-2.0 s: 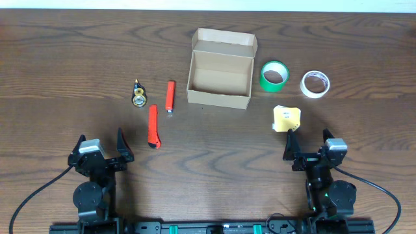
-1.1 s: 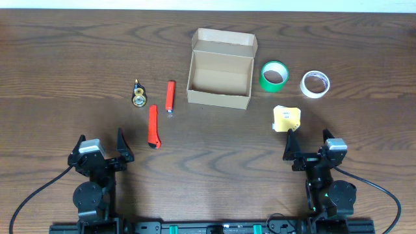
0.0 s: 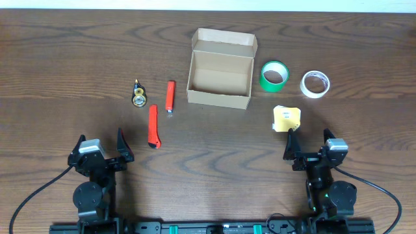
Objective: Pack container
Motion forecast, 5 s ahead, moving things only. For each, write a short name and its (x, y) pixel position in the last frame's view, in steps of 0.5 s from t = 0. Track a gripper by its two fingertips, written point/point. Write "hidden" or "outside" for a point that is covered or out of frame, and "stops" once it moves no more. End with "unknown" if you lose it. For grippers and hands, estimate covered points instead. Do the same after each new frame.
green tape roll: (274, 76) (274, 76) (274, 76) (274, 76) (274, 76) (274, 76) (274, 76) (274, 77) (275, 76) (257, 62) (226, 38)
robot's left gripper: (85, 137)/(119, 130) (85, 137)/(119, 130) (90, 137)/(121, 129) (74, 133)/(109, 121) (80, 115)/(116, 106) (85, 119)/(120, 110) stops
robot's right gripper: (292, 130)/(324, 129) (282, 136)/(312, 135) (282, 85)/(314, 88) (280, 76)/(311, 82) (281, 81)/(311, 88) (287, 54)/(316, 62) (279, 72)/(305, 79) (278, 80)/(292, 82) (287, 82)/(287, 82) (293, 54)/(294, 54) (238, 36)/(239, 36)

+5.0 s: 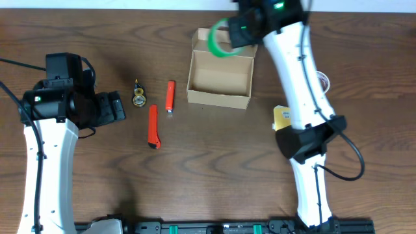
green tape roll: (226, 38) (202, 53) (204, 61) (206, 65) (207, 69) (208, 70) (209, 71) (209, 73) (209, 76) stops
robot's right gripper: (238, 36)/(239, 36) (215, 50)/(215, 50) (216, 63)/(217, 63) (215, 65)/(215, 65) (221, 64)/(221, 64) (223, 63)/(223, 63) (222, 67)/(222, 67) (221, 71)/(222, 71) (218, 74)/(226, 70) (228, 40)/(244, 35) (349, 36)/(367, 42)

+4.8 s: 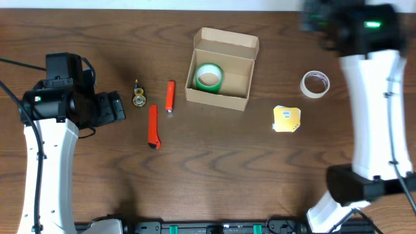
white tape roll: (315, 84) (315, 84) (315, 84) (315, 84) (315, 84) (315, 86) (312, 88) (263, 65) (220, 50) (210, 70) (209, 77)
robot's right gripper: (308, 7)/(330, 8) (324, 74)/(339, 80) (316, 85)/(330, 91) (323, 87)/(336, 92) (321, 90)/(332, 95) (325, 92)/(328, 94) (325, 95)/(325, 95) (300, 35)/(300, 35) (227, 45)/(227, 45) (222, 64)/(222, 64) (220, 74)/(223, 72)

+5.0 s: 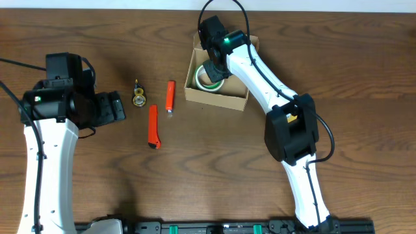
yellow sticky note pad: (287, 119) (287, 119) (287, 119) (287, 119) (287, 119) (286, 119) (285, 118) (285, 118) (285, 117) (284, 115) (282, 110)
robot's right gripper: (220, 74)/(223, 72) (216, 69)/(229, 63) (242, 32)/(261, 26) (315, 73)/(337, 77) (285, 110)/(317, 116) (274, 123)/(304, 128) (270, 121)/(298, 125) (271, 119)/(299, 122) (272, 118)/(299, 120) (277, 117)/(294, 118) (275, 114)/(291, 116)

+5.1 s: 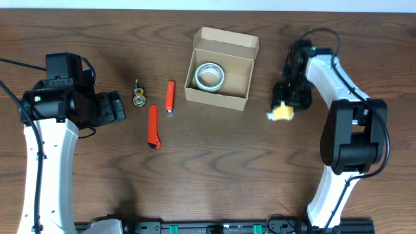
yellow sticky note pad: (282, 109) (273, 70) (232, 68) (219, 65) (213, 70) (211, 72) stops
robot's left gripper: (86, 119)/(120, 110) (86, 119)/(120, 110) (86, 119)/(120, 110) (86, 119)/(120, 110) (86, 119)/(120, 110) (85, 119)/(120, 110) (86, 119)/(120, 110) (86, 119)/(120, 110) (85, 114)/(119, 105) (93, 110)/(126, 100) (104, 94)/(132, 85)
robot's right gripper: (275, 106)/(292, 108) (262, 66)/(281, 65) (216, 61)/(239, 55) (209, 58)/(231, 53) (203, 70)/(224, 65) (197, 74)/(221, 68) (198, 74)/(222, 68) (189, 51)/(217, 42) (177, 65)/(207, 48) outside/(385, 2) (328, 35)/(364, 45)

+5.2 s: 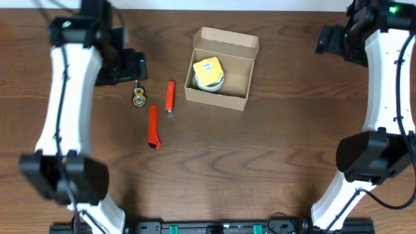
small red stapler: (170, 98) (170, 98) (170, 98) (170, 98) (170, 97) (169, 97) (166, 95) (158, 78) (174, 62) (202, 66) (227, 81)
robot's left gripper: (114, 80)/(144, 76) (140, 82)/(161, 86) (154, 87)/(172, 91) (155, 96)/(173, 100) (160, 103)/(177, 106) (165, 103)/(173, 104) (166, 107)/(169, 108) (157, 88)/(161, 89) (160, 54)/(164, 54) (214, 75)/(218, 76) (226, 88)/(230, 89)
robot's right gripper: (320, 49)/(354, 58) (316, 59)/(350, 68) stops

